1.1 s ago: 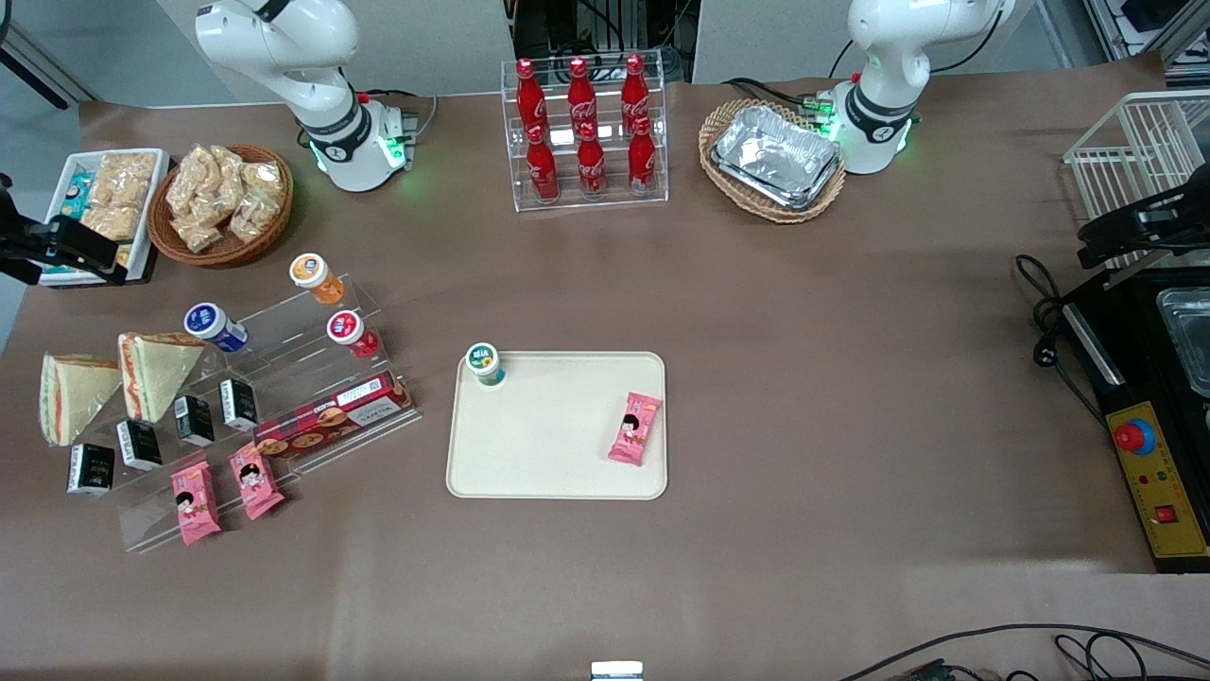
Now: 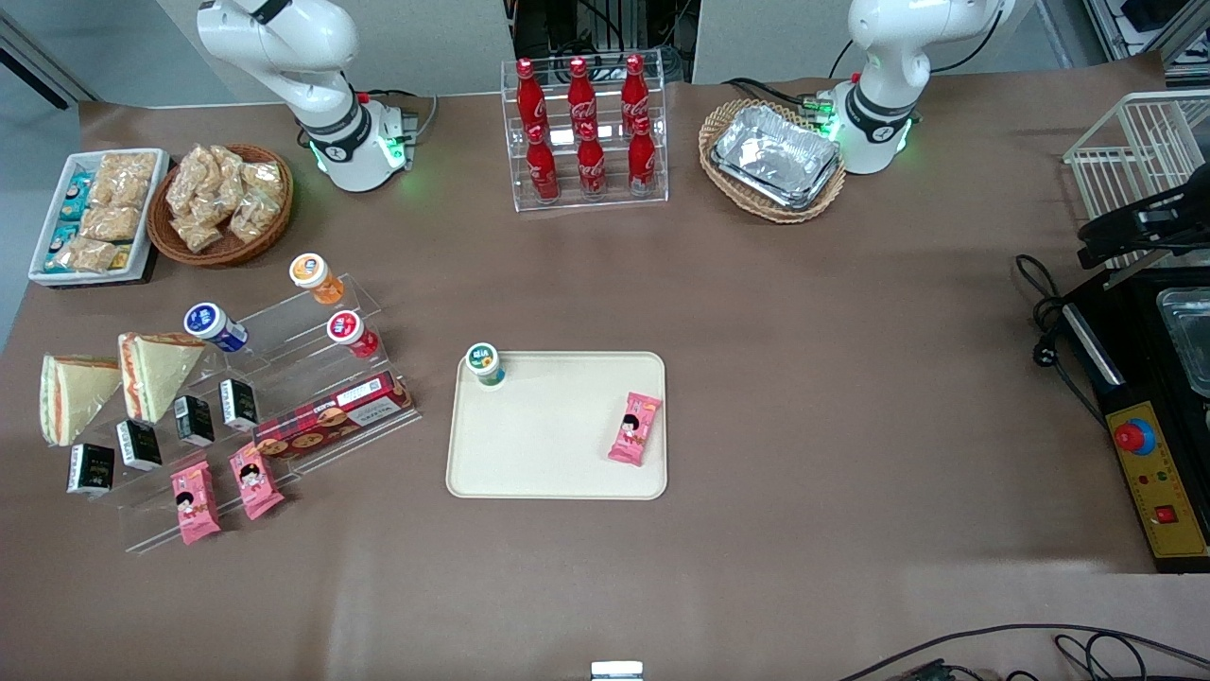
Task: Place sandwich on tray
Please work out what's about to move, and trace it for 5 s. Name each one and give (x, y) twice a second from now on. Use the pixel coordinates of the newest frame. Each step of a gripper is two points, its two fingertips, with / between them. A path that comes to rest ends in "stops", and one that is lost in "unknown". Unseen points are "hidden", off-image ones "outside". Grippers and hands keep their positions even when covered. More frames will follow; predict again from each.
wrapped triangular sandwich: (74, 395) (74, 395) (74, 395) (74, 395) (74, 395) (74, 396) (101, 390) (162, 373) (223, 357) (332, 370) (424, 401)
left gripper: outside outside outside (43, 343)/(51, 335) (83, 362)/(94, 354) (84, 368)/(95, 359) (103, 363)/(113, 354) (159, 347)/(172, 337) (216, 330)/(230, 321) (338, 352)/(352, 340) (438, 397)/(446, 379)

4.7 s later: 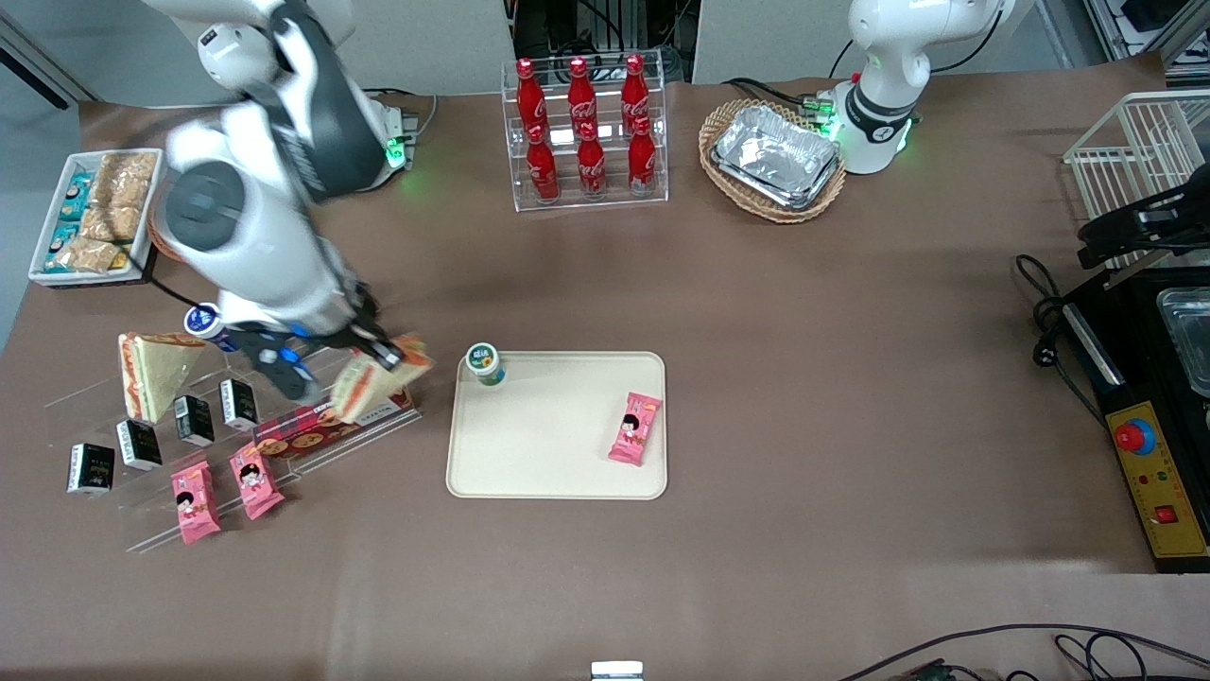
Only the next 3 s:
wrapped triangular sandwich: (374, 380) (445, 410) (506, 438) (529, 456) stops
left gripper: (388, 367)/(401, 354) (460, 410)/(465, 389) (523, 449)/(521, 422) (547, 466)/(541, 441) (549, 472)/(543, 442) (533, 475)/(528, 442) (409, 458)/(406, 428)

